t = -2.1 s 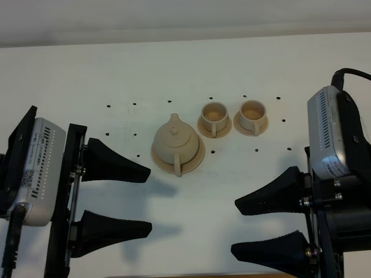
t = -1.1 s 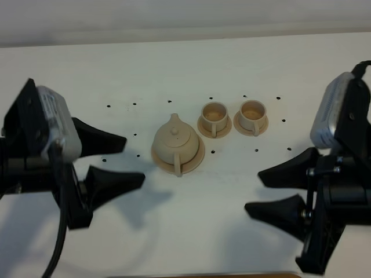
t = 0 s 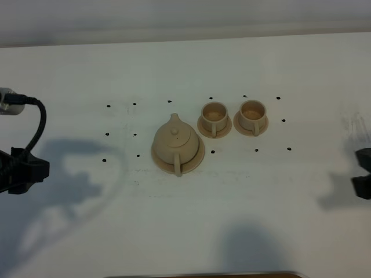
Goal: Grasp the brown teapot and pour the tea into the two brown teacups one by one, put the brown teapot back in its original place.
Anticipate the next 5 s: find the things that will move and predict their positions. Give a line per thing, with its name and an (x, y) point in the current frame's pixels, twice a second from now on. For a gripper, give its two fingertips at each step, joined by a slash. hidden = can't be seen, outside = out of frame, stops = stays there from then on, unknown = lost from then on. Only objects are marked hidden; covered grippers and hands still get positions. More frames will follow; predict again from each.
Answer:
left gripper: (39, 169)/(48, 169) (56, 152)/(65, 159) (61, 149)/(70, 155) (73, 136)/(82, 142) (85, 124)/(94, 128) (100, 116)/(109, 121) (129, 131)/(141, 135) (159, 145)/(172, 150) (182, 153)/(197, 158) (190, 152)/(207, 158) (171, 159)/(191, 163)

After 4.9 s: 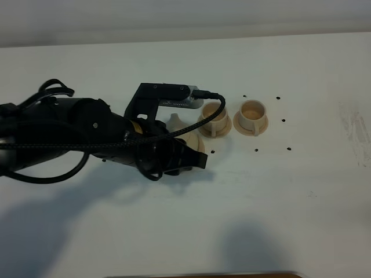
left gripper: (174, 158)/(194, 162) (153, 161)/(176, 165) (146, 152)/(170, 155) (143, 155)/(170, 155) (135, 157)/(168, 152) (139, 161)/(170, 156) (143, 166)/(172, 160) (151, 164)/(181, 158) (157, 163)/(188, 158) (160, 161)/(190, 159) (165, 160)/(195, 158)

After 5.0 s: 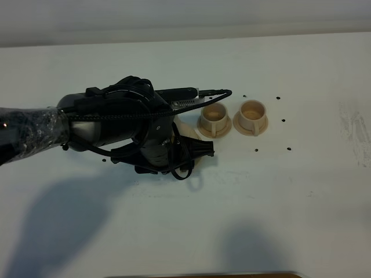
brown teapot: (176, 143) (176, 143) (176, 143) (176, 143) (176, 143) (176, 143) (176, 143) (174, 140) (170, 132) (167, 124) (163, 115)
left gripper: (165, 160)/(195, 158) (165, 159)/(195, 157) (167, 159)/(194, 157) (169, 160)/(192, 157) (173, 161)/(185, 159) (173, 162)/(181, 161) (172, 163)/(179, 163) (167, 160)/(174, 161) (158, 151)/(165, 153) (150, 140)/(157, 143) (143, 130)/(149, 134)

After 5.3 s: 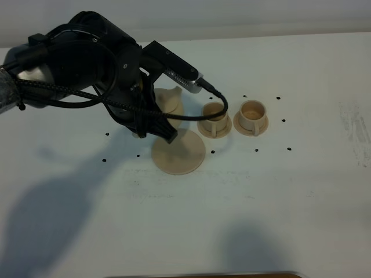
brown teapot: (161, 111) (157, 110) (158, 99) (165, 96) (172, 94) (175, 92) (177, 90) (179, 89) (182, 91) (185, 93) (183, 94)
left gripper: (139, 125)/(145, 129) (131, 116)/(135, 121) (131, 100)/(133, 107) (137, 93)/(139, 100) (144, 89)/(145, 96) (148, 87)/(148, 94) (150, 84)/(151, 91) (153, 82)/(153, 89) (158, 81)/(157, 88) (162, 81)/(160, 88) (161, 82)/(159, 89)

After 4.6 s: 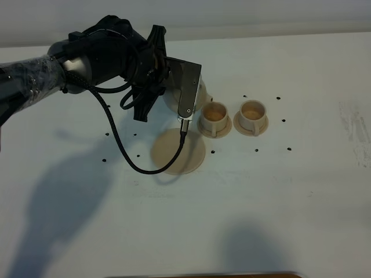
brown teapot: (184, 92) (183, 94) (183, 94) (186, 93) (185, 92) (185, 92) (185, 91) (186, 90) (186, 89) (187, 88) (190, 86)
left gripper: (161, 81)/(159, 87) (161, 82)/(159, 89) (161, 81)/(159, 88) (164, 79)/(162, 86) (164, 79)/(162, 85) (165, 78)/(162, 84) (165, 77)/(163, 83) (166, 75)/(163, 82) (167, 74)/(164, 81) (167, 73)/(164, 79) (170, 72)/(167, 78)

